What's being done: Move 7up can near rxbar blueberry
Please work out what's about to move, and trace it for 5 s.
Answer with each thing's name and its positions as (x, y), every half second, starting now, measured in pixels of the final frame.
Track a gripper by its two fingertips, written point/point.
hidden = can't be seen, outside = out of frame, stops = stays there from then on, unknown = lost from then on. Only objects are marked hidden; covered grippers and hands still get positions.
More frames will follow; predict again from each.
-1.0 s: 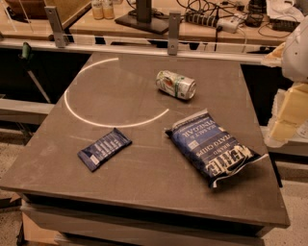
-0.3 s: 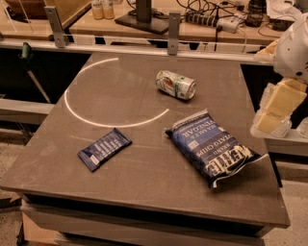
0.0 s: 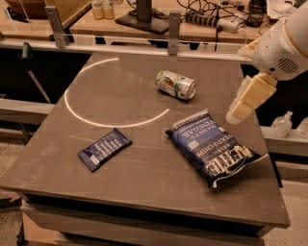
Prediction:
white and green 7up can: (176, 85) (176, 85) (176, 85) (176, 85) (175, 85) (174, 85) (172, 85) (165, 90) (157, 102) (147, 116) (142, 121)
robot gripper: (231, 120)/(239, 53) (222, 116)/(236, 55) (209, 112)/(229, 61) (196, 108)/(215, 65) (188, 104)/(204, 69) (183, 100)/(193, 74) (179, 96)/(183, 79) (177, 101)/(178, 81) (172, 113)/(169, 90) (163, 126)/(159, 102) (158, 131)/(154, 107)

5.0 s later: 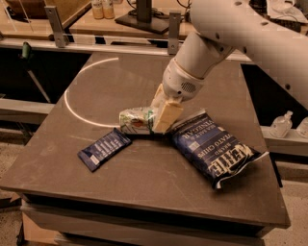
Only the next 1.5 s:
robot gripper: (158, 131)/(154, 107) (156, 129)/(151, 103) (174, 120)/(175, 78) (192, 110)/(200, 55)

